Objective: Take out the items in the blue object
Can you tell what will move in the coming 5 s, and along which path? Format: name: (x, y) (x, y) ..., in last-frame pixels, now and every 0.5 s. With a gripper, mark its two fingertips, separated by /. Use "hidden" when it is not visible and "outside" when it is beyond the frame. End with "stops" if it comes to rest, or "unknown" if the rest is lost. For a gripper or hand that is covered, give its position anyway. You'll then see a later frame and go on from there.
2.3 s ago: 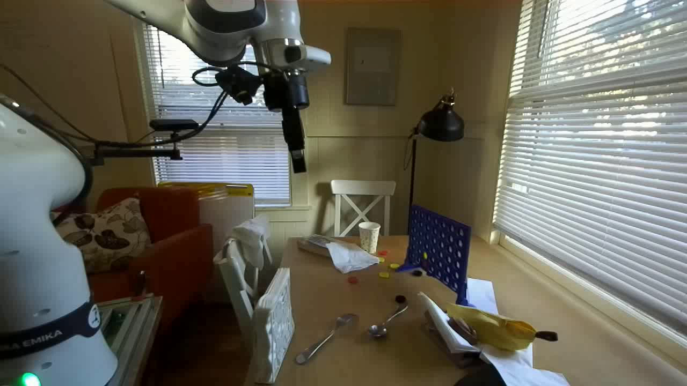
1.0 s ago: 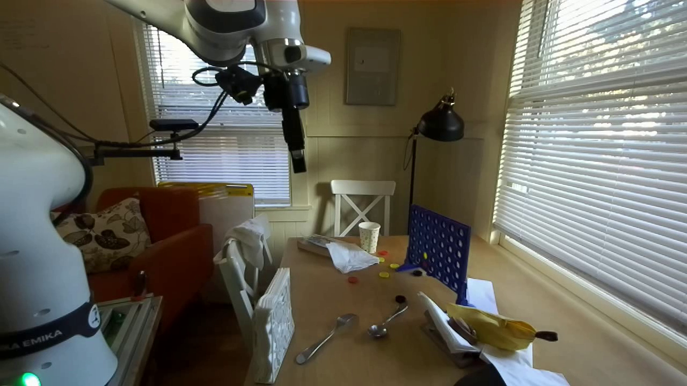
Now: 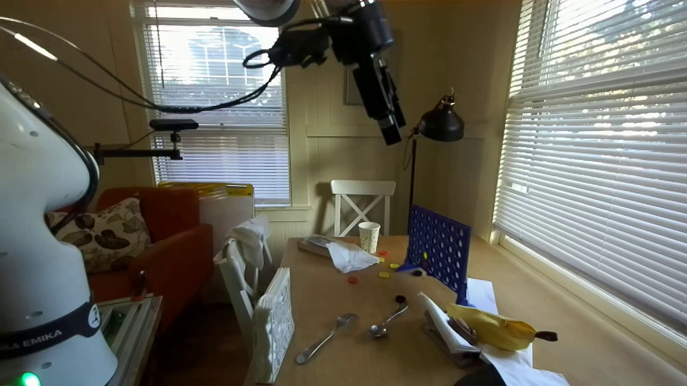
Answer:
gripper: (396, 142)/(401, 128) (437, 153)/(447, 133) (440, 153)/(451, 132) (468, 186)/(492, 167) (479, 195)/(500, 175) (493, 199)/(515, 179) (483, 209)/(514, 196) (479, 223)/(510, 212) (465, 236)/(495, 226) (449, 234)/(477, 225) (449, 236)/(478, 228)

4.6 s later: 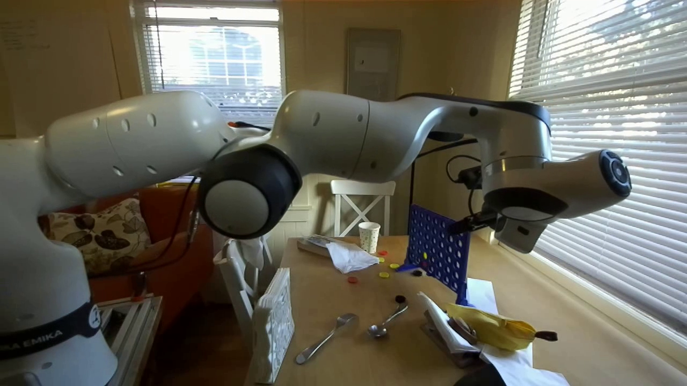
blue Connect Four grid: (437, 251) (437, 251) (437, 251) (437, 251) (437, 251) (437, 251) (436, 251) (430, 250) (421, 248) (413, 245) (431, 236)
yellow game disc: (425, 256) (425, 256) (425, 256) (425, 256) (425, 256) (425, 256) (424, 256) (419, 254) (409, 253) (402, 250) (421, 242)
red game disc: (424, 265) (424, 265) (424, 265) (424, 265) (424, 265) (424, 265) (423, 264) (418, 263) (408, 261) (401, 259) (423, 250)
gripper: (449, 234)/(477, 226) (449, 240)/(478, 232) (446, 255)/(474, 247) (450, 256)/(478, 247) (456, 256)/(484, 244) (447, 250)/(473, 239) (436, 242)/(464, 239) (441, 240)/(455, 240) (443, 240)/(448, 241) (426, 235)/(430, 235) (434, 224)/(437, 222)

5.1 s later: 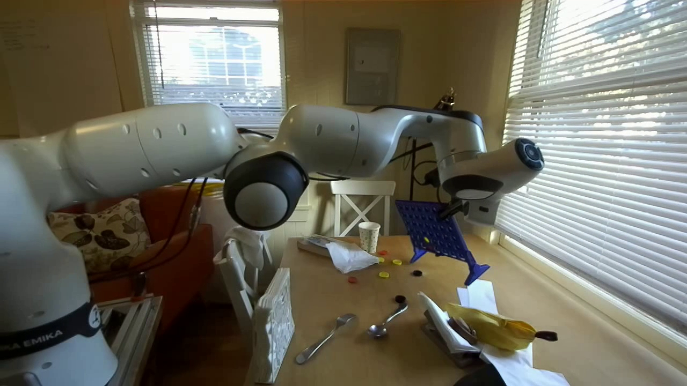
blue Connect Four grid: (436, 234) (451, 210) (480, 217) (495, 216) (501, 211) (502, 230) (499, 238) (501, 245) (507, 248) (505, 228) (497, 189)
yellow game disc: (426, 240) (443, 218) (476, 229) (495, 231) (506, 227) (498, 249) (484, 254) (463, 261) (425, 261) (393, 249) (384, 249)
red game disc: (429, 248) (449, 225) (483, 236) (504, 237) (516, 235) (509, 255) (495, 257) (468, 262) (415, 266) (371, 265) (364, 267)
gripper: (439, 220)/(443, 218) (450, 196)/(453, 193) (467, 197)/(470, 193) (480, 181)/(484, 178) (477, 179)/(481, 176) (476, 216)/(481, 214) (458, 206)/(463, 204) (464, 214)/(469, 212) (466, 220)/(471, 219) (467, 201)/(471, 199) (462, 170)/(463, 167)

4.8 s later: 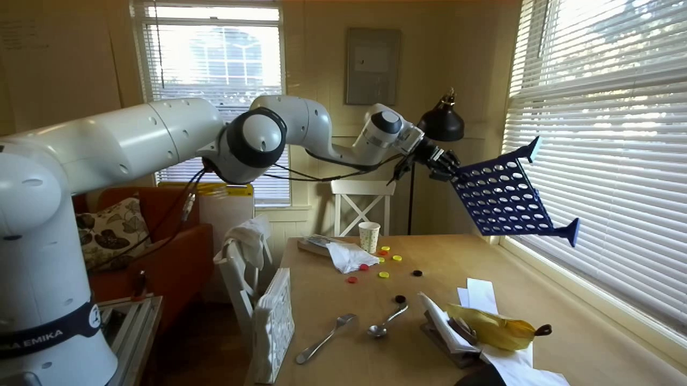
blue Connect Four grid: (502, 197) (490, 178) (477, 190) (476, 177) (474, 174) (466, 191) (454, 198) (450, 196) (449, 204) (449, 218) (448, 233)
gripper: (465, 181)/(467, 178) (455, 166)/(456, 163) (445, 179)/(447, 176) (448, 163)/(450, 159) (455, 153)/(458, 149) (450, 176)/(454, 173) (445, 185)/(449, 183) (440, 171)/(444, 169) (446, 188)/(451, 187) (447, 197)/(451, 197) (446, 215)/(451, 215)

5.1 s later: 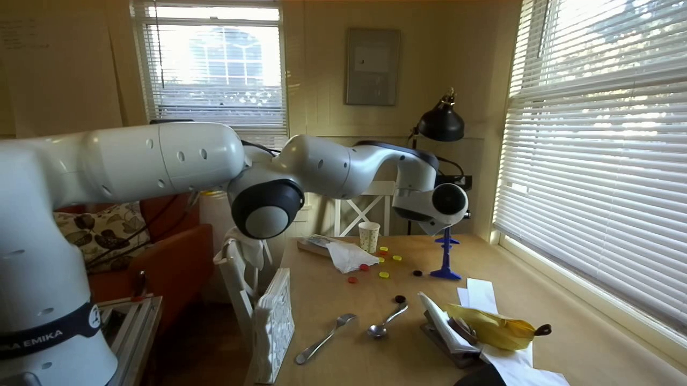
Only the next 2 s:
gripper: (445, 218)/(450, 218) (442, 217)/(452, 218) (436, 202)/(459, 200) (435, 189)/(460, 177) (437, 190)/(461, 178)

